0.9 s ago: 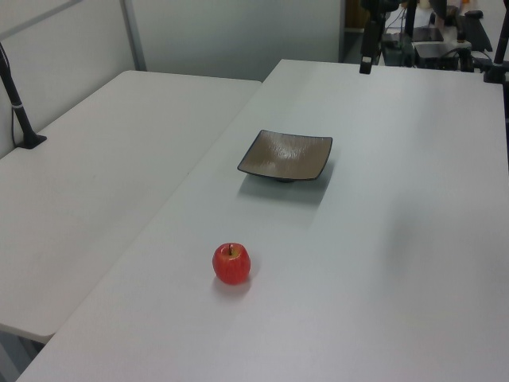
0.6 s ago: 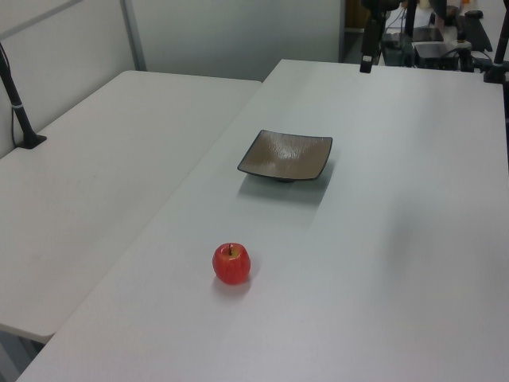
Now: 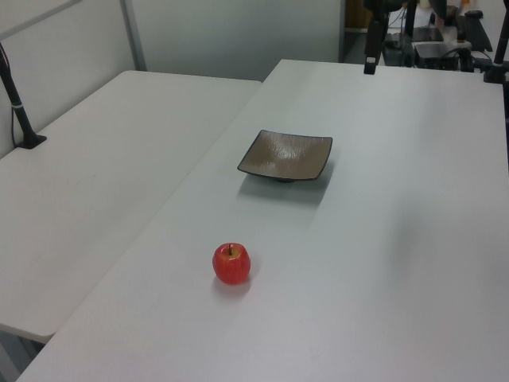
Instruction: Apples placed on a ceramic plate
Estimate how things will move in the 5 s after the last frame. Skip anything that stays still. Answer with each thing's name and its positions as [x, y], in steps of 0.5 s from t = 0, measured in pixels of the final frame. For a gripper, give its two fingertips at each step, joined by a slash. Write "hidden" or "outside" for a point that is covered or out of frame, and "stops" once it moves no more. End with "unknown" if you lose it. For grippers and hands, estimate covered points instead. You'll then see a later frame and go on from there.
gripper: [374, 60]/[368, 74] [369, 70]/[369, 85] [326, 88]/[326, 105] [270, 132]/[268, 151] [247, 174]/[246, 196] [237, 213]/[237, 240] [230, 233]/[230, 262] [228, 241]/[229, 271] [229, 246]/[230, 277] [228, 251]/[231, 278] [228, 253]/[230, 277]

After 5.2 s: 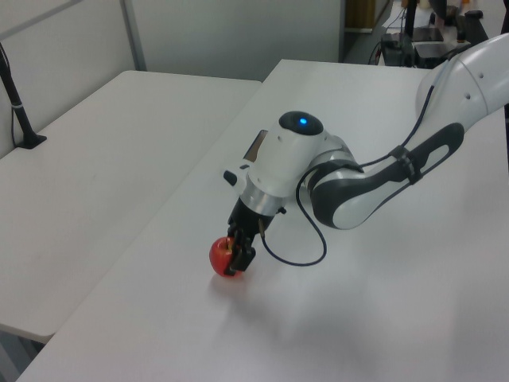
red apple: [228, 257] [249, 182] [294, 115] [307, 96] [292, 103] [281, 137] [281, 157] stops
gripper: [226, 249]/[228, 274] [233, 172]/[230, 193] [305, 101]/[299, 117] [314, 90]/[307, 104] [294, 99]/[288, 113] [283, 136]/[277, 150] [283, 152]/[277, 167] [283, 153]/[277, 169] [284, 151]/[277, 170] [286, 134]/[279, 153] [349, 64]/[339, 79]

